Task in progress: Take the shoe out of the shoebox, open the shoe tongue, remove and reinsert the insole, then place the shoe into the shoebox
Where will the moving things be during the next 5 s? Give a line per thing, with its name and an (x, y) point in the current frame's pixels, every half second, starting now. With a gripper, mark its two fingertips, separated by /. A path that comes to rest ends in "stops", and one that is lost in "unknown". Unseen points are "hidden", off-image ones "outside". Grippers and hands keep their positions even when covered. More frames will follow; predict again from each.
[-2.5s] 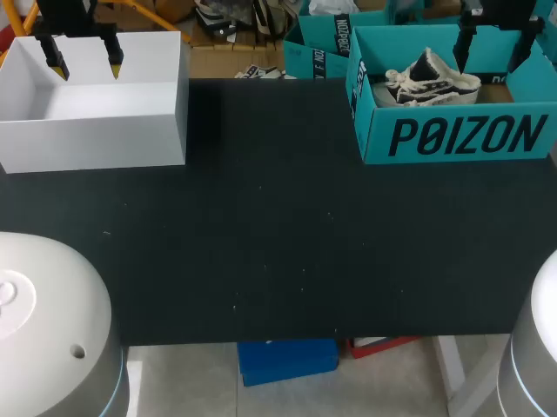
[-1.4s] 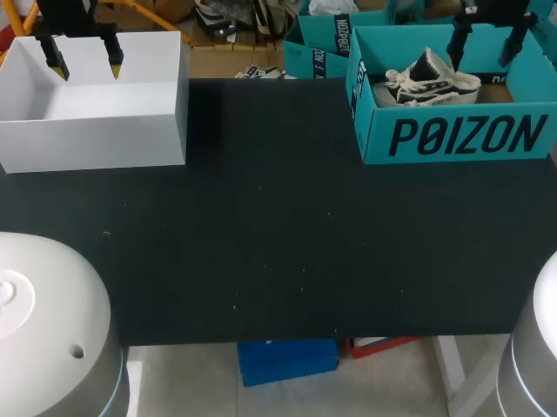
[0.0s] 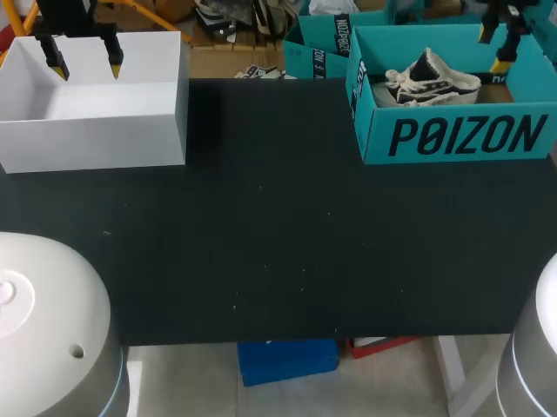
black and white canvas shoe: (439, 118) (439, 118) (439, 118) (439, 118) (439, 118) (439, 118) (441, 103) (446, 77) (431, 59) (390, 94) (330, 144)
robot's right gripper: (494, 71)/(482, 45) (472, 76)/(456, 51) (458, 93)/(447, 69) (450, 100)/(444, 85) (442, 113)/(438, 103) (438, 118)/(437, 116) (440, 98)/(439, 98) (451, 64)/(451, 64) (429, 39)/(429, 39) (390, 77)/(390, 76) (328, 131)/(328, 130)

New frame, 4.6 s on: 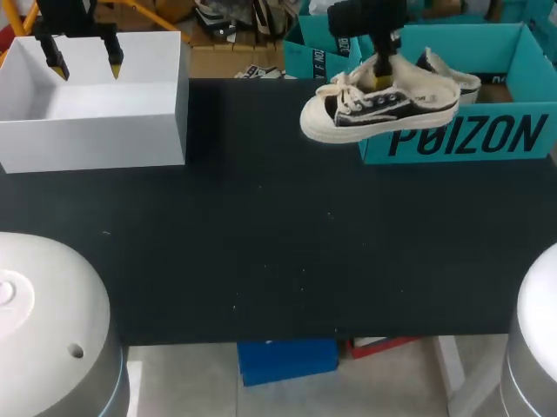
black and white canvas shoe: (380, 103) (317, 155) (273, 185) (255, 209) (252, 214) stops
robot's right gripper: (378, 90)/(378, 89) (317, 141)/(317, 140) (275, 170)/(275, 170) (255, 197)/(255, 195) (256, 183)/(255, 162) (264, 180)/(262, 151) (282, 193)/(280, 162) (286, 194)/(283, 162) (289, 192)/(288, 159) (300, 206)/(297, 173) (300, 221)/(299, 188)

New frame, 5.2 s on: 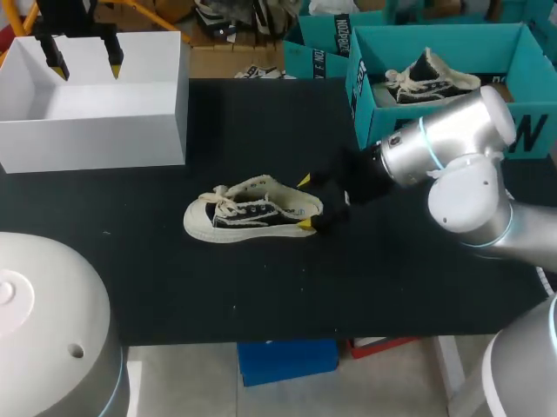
robot's left gripper: (70, 77)/(114, 76) (70, 77)/(114, 76) (70, 77)/(114, 76) (70, 77)/(114, 76) (70, 77)/(114, 76) (70, 77)/(114, 76) (70, 77)/(114, 76) (70, 77)/(114, 76) (105, 111)/(152, 99) (166, 166)/(215, 154) (201, 193)/(250, 191)
robot's right gripper: (297, 226)/(298, 193) (299, 231)/(301, 199) (302, 230)/(304, 198) (297, 230)/(298, 198) (287, 232)/(289, 201) (289, 236)/(292, 205) stops

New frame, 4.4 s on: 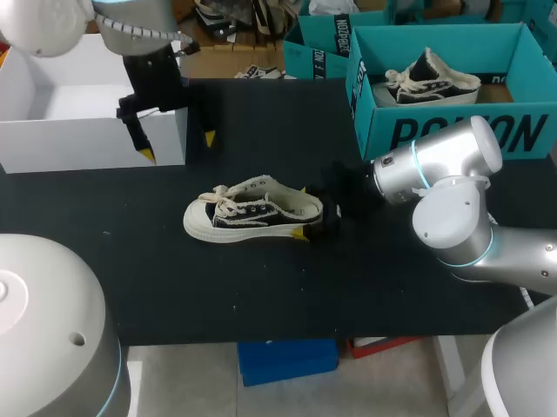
robot's left gripper: (155, 157)/(204, 144) (196, 195)/(245, 192) (217, 185)/(264, 186) (232, 189)/(276, 194) (233, 194)/(274, 202) (240, 199)/(265, 206) (255, 201)/(256, 201) (242, 187)/(243, 187) (218, 180)/(219, 180) (203, 194)/(206, 194) (192, 191)/(223, 192)

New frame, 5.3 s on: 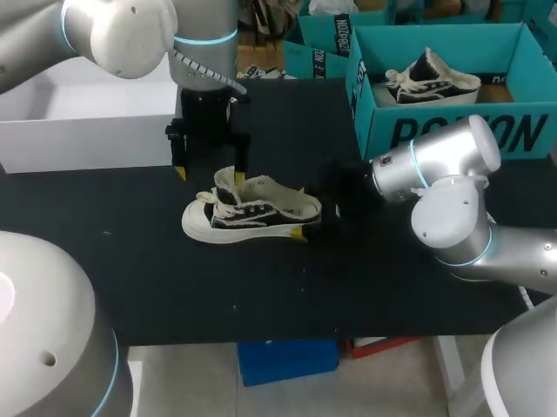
robot's left gripper: (189, 176)/(234, 181) (209, 177)/(227, 185) (230, 179)/(230, 179) (231, 177)/(231, 177) (231, 177)/(231, 177) (243, 177)/(243, 177) (248, 185)/(248, 185) (263, 190)/(263, 190) (267, 203)/(267, 203) stops

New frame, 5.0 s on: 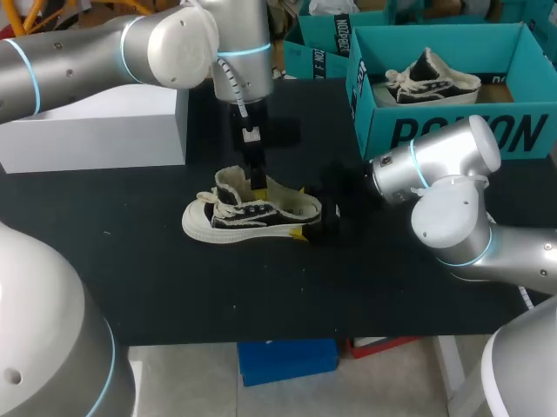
robot's left gripper: (263, 202)/(263, 202) (267, 216)/(267, 216) (268, 228)/(268, 228) (268, 233)/(268, 233) (267, 231)/(268, 235) (266, 227)/(268, 235) (258, 224)/(261, 234) (259, 221)/(261, 231) (254, 222)/(256, 230) (255, 228)/(256, 231) (255, 230)/(255, 231)

